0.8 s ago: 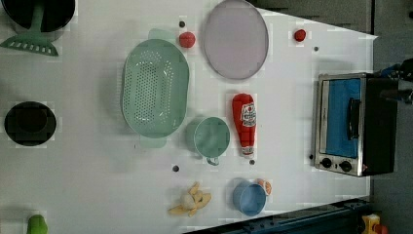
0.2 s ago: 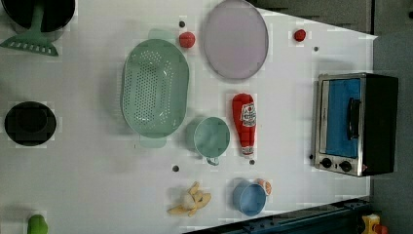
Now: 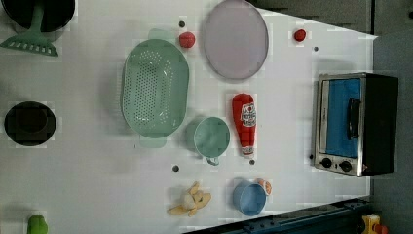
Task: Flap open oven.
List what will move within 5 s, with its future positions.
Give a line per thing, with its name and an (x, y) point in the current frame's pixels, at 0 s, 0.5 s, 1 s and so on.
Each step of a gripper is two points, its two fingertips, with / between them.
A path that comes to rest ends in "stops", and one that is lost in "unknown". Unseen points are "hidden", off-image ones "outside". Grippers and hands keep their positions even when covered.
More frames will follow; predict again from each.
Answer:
blue oven door with black handle: (344, 118) (344, 118) (344, 118) (344, 118) (344, 118) (344, 118) (344, 118) (343, 118) (338, 117) (323, 117) (307, 116)
black robot gripper: outside outside (396, 160)/(395, 154) outside (385, 128)/(384, 125) (361, 124)/(361, 121) (354, 122)/(354, 119) (350, 123)/(350, 120) (337, 123)/(337, 120) (312, 123)/(312, 119) (289, 123)/(289, 119)

